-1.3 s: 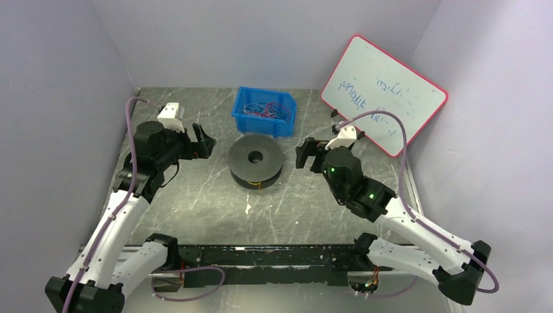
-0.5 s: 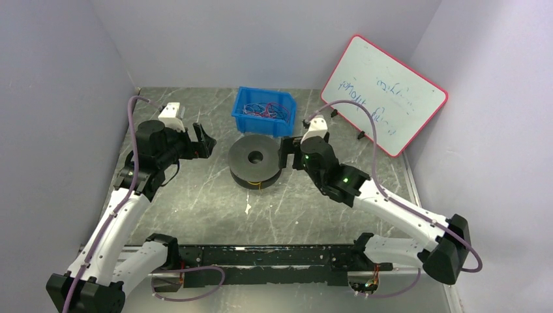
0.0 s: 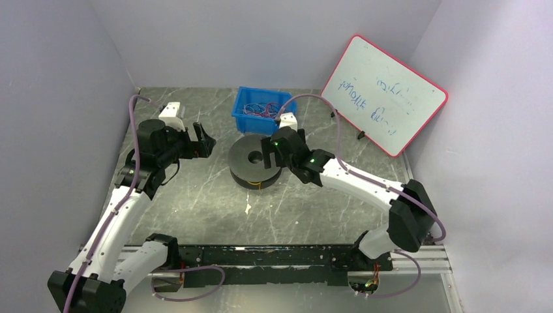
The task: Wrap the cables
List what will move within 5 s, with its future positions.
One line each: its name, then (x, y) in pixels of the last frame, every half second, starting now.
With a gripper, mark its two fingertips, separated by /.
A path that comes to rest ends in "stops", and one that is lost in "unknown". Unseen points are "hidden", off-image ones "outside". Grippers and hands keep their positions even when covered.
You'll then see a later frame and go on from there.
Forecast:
dark grey spool: (256, 162) (255, 162) (255, 162) (253, 162) (234, 163) (230, 163) stops
yellow cable: (257, 183) (256, 183) (256, 183) (254, 183) (232, 185) (228, 186) stops
robot's right gripper: (267, 156)/(291, 150) (273, 157)/(295, 156) (267, 157)/(287, 158) (259, 160)/(277, 160) (241, 166)/(259, 165) (240, 166)/(258, 163) (258, 140)/(278, 133) (269, 104)/(290, 98) (272, 90)/(291, 85) (265, 92)/(281, 87) (262, 92)/(277, 86)

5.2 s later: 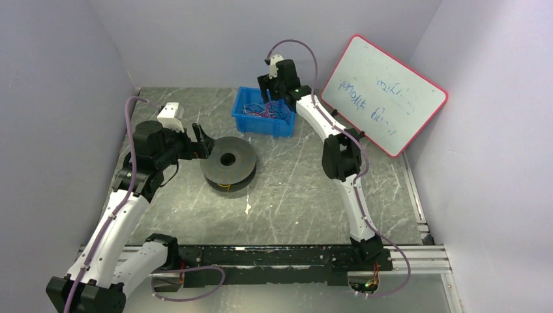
blue bin of cables: (264, 112) (264, 111) (263, 110) (262, 109) (260, 102) (261, 105) (269, 112) (278, 118) (286, 124) stops
robot's right gripper: (262, 94)/(277, 88) (264, 93)/(280, 88) (270, 93)/(285, 89) (274, 92)/(282, 90) (276, 93)/(278, 92) (278, 95)/(280, 95) (287, 104)/(289, 104) (302, 112)/(304, 112) (304, 122)/(308, 122) (301, 108)/(314, 110) (300, 112)/(311, 113)

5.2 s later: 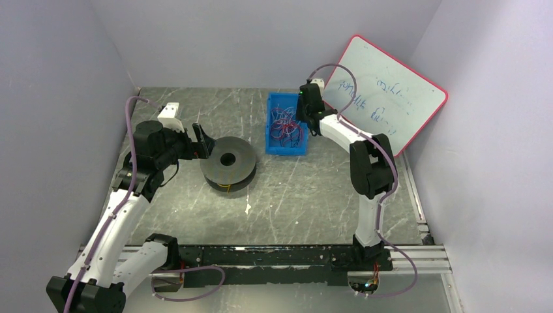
robot's left gripper: (192, 140)/(215, 141) (192, 140)/(215, 141) (192, 140)/(215, 141) (193, 140)/(216, 142) (195, 141)/(217, 142) (199, 143)/(221, 145) (221, 150)/(243, 155) (230, 155)/(254, 158) (231, 160)/(255, 164) (235, 162)/(258, 167) (235, 163)/(258, 169)
robot's right gripper: (300, 113)/(308, 114) (304, 114)/(305, 114) (308, 117)/(310, 118) (315, 121)/(316, 121) (312, 111)/(324, 115) (315, 106)/(332, 111) (315, 127)/(336, 130) (318, 140)/(342, 144) (317, 143)/(341, 148) stops

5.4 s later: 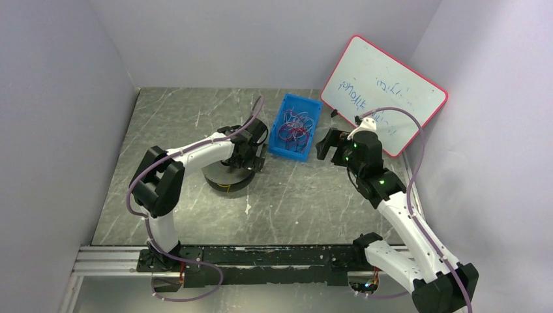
dark grey spool: (229, 163) (229, 163) (227, 160) (232, 162) (240, 170) (242, 171) (243, 172) (245, 172) (244, 170) stops
yellow cable: (226, 186) (227, 185) (227, 182) (237, 176) (249, 174) (251, 176) (252, 176) (252, 175) (251, 175) (246, 177) (244, 178)
robot's left gripper: (234, 164)/(257, 171) (235, 164)/(254, 170) (235, 159)/(253, 164) (236, 157)/(256, 160) (243, 166)/(261, 168) (244, 169)/(261, 172) (244, 171)/(261, 174) (244, 172)/(260, 175) (240, 168)/(257, 172) (226, 164)/(249, 167) (219, 153)/(244, 156)
robot's right gripper: (318, 144)/(342, 149) (318, 146)/(341, 150) (315, 147)/(338, 150) (301, 155)/(315, 155) (269, 170)/(281, 170) (264, 172)/(272, 172) (266, 171)/(267, 171) (268, 170)/(268, 170) (265, 166)/(265, 166) (263, 167)/(263, 167) (259, 160)/(259, 160)

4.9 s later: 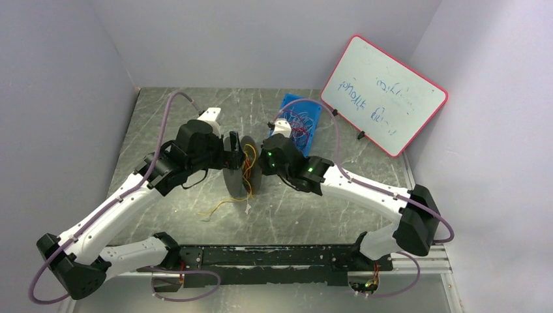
dark grey spool: (242, 168) (245, 165) (247, 165) (246, 164) (242, 163) (236, 152) (235, 141) (238, 130) (239, 121) (239, 119) (239, 124)
yellow cable: (244, 177) (245, 179) (245, 180) (243, 179) (237, 177) (229, 168) (227, 157) (231, 149) (233, 145) (235, 145) (239, 143)
robot's left gripper: (219, 154)/(245, 156) (221, 154)/(245, 156) (230, 156)/(244, 157) (235, 155)/(236, 155) (231, 155)/(231, 155) (219, 146)/(219, 146) (218, 133)/(219, 132) (219, 121)/(219, 121) (216, 115)/(217, 115) stops
robot's right gripper: (258, 161)/(258, 161) (260, 161)/(260, 161) (259, 163)/(259, 163) (254, 163)/(254, 163) (243, 163)/(256, 160) (253, 174)/(270, 169) (253, 194)/(268, 189) (240, 196)/(254, 193) (232, 194)/(243, 195) (230, 194)/(232, 194) (241, 191)/(241, 191)

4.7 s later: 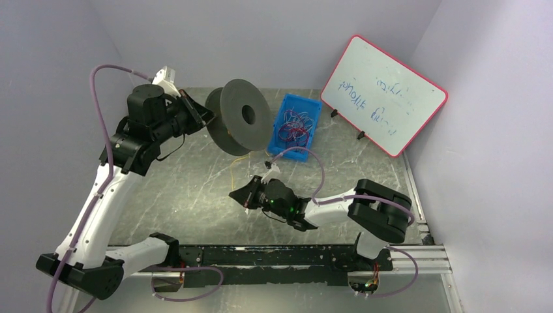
dark grey spool: (238, 117) (240, 129) (242, 143) (239, 160) (235, 170) (233, 167) (235, 158) (234, 152) (231, 147) (225, 143) (220, 149)
yellow cable: (235, 145) (241, 142) (248, 142) (244, 152) (235, 160) (227, 163) (227, 162) (227, 158) (224, 153) (219, 148) (215, 152)
robot's left gripper: (215, 113)/(216, 113) (215, 117)/(215, 117) (220, 135)/(220, 135) (222, 150)/(223, 150) (221, 155)/(222, 155) (220, 154)/(221, 154) (220, 144)/(221, 144) (221, 140)/(222, 140) (215, 137)/(215, 137) (209, 133)/(210, 133) (205, 138)/(206, 138)
robot's right gripper: (231, 194)/(231, 194) (251, 185)/(251, 185) (288, 158)/(288, 158) (294, 138)/(294, 138) (274, 118)/(274, 118) (238, 141)/(238, 141) (229, 179)/(229, 179) (234, 191)/(237, 189) (243, 192)/(249, 188) (258, 178)/(266, 173) (281, 151)/(291, 148)

